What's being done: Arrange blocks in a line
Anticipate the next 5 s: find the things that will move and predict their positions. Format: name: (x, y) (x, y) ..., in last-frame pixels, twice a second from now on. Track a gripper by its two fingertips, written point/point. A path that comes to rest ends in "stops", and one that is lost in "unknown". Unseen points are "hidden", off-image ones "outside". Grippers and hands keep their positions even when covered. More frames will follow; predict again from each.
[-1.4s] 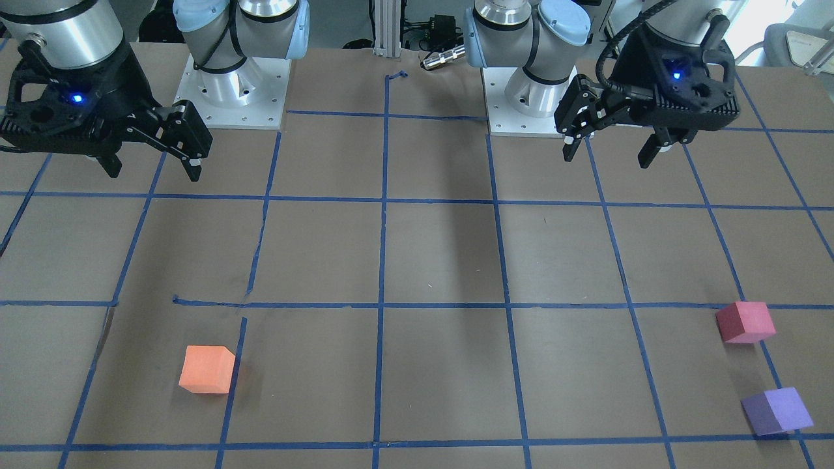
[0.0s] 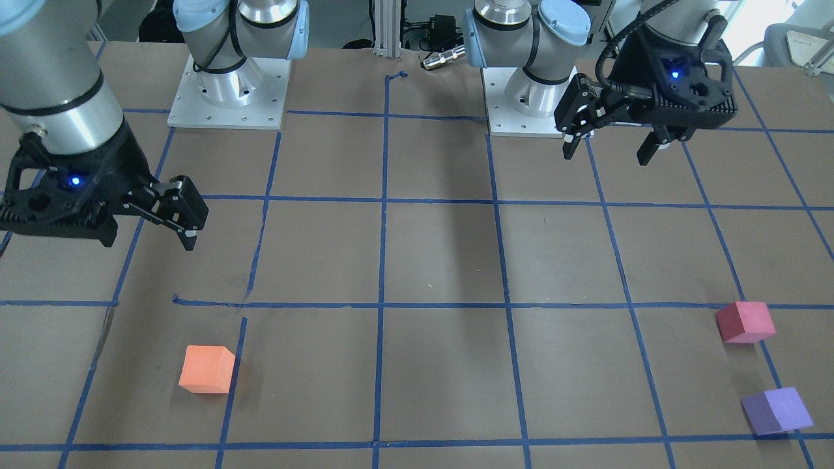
orange block: (207, 369) (207, 369) (207, 369) (207, 369) (214, 370) (244, 371) (320, 369) (371, 367) (387, 365) (395, 363) (395, 362)
robot's right gripper: (189, 247)/(114, 243) (203, 341)/(140, 339) (220, 375)/(161, 372) (229, 373)/(174, 370) (232, 369)/(183, 367) (248, 373)/(215, 371) (337, 368)/(304, 366) (411, 358)/(379, 357) (417, 360)/(387, 361) (405, 360)/(375, 360) (407, 359)/(377, 359)

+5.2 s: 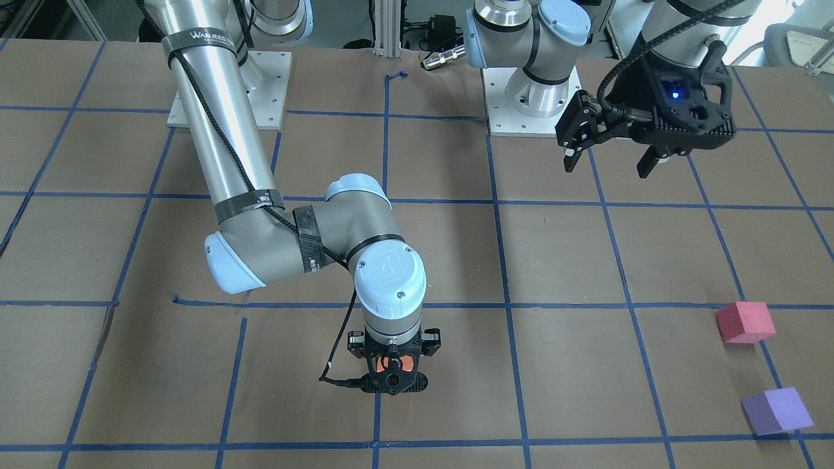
robot's left gripper: (636, 173)/(569, 168) (636, 174)/(570, 169) (640, 170)/(573, 165) (640, 189)/(574, 186) (598, 281)/(537, 280) (500, 320)/(443, 325) (442, 338)/(388, 345) (423, 349)/(371, 357) (423, 359)/(372, 364) (421, 361)/(374, 365) (415, 364)/(386, 366)
robot's right gripper: (408, 359)/(378, 359) (408, 359)/(378, 360) (414, 360)/(374, 361) (415, 356)/(360, 357) (293, 302)/(226, 300) (203, 199)/(127, 200) (197, 180)/(123, 182) stops

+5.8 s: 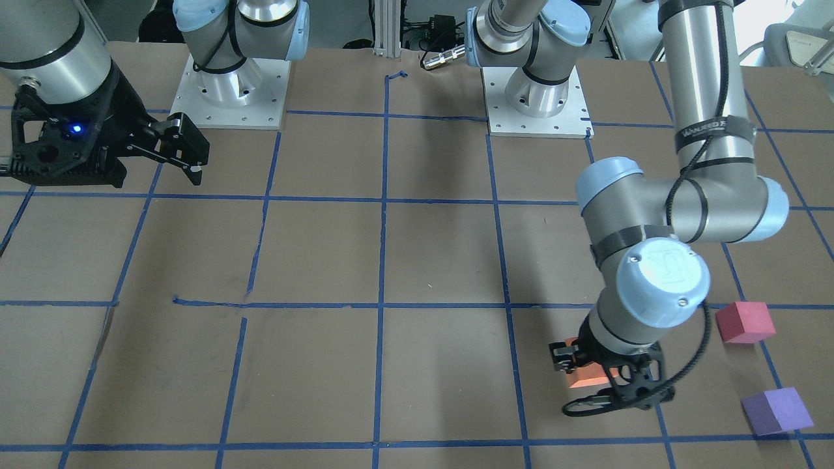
orange block: (589, 363) (652, 362) (714, 361) (777, 360) (771, 363) (764, 367) stops
robot's left gripper: (599, 361)/(569, 366) (737, 340)/(707, 346) (786, 349)/(758, 355) (785, 360)/(757, 363) (779, 366)/(752, 368) (771, 371)/(744, 373) (770, 372)/(744, 373) (773, 371)/(747, 372) (766, 372)/(741, 373) stops

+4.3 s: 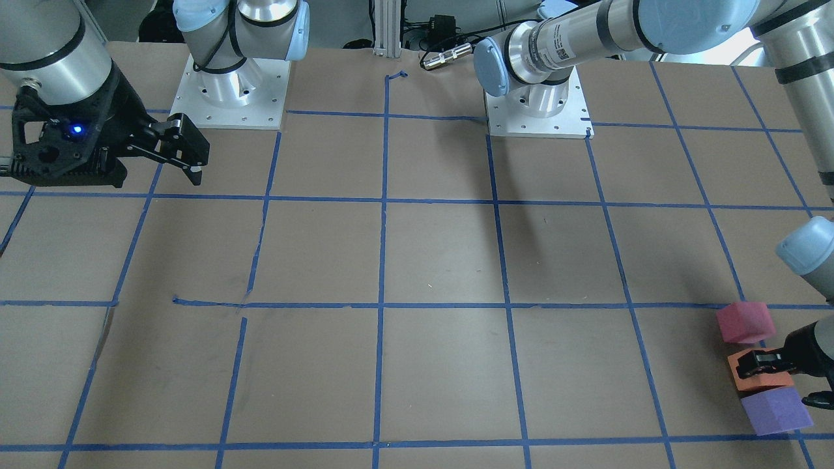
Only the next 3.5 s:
robot's left gripper: (765, 373)/(739, 374) (763, 372)/(738, 373) (776, 364)/(734, 365) (805, 323)/(756, 323) (781, 240)/(725, 240) (656, 209)/(593, 212) (550, 195)/(485, 192) (577, 163)/(511, 158)

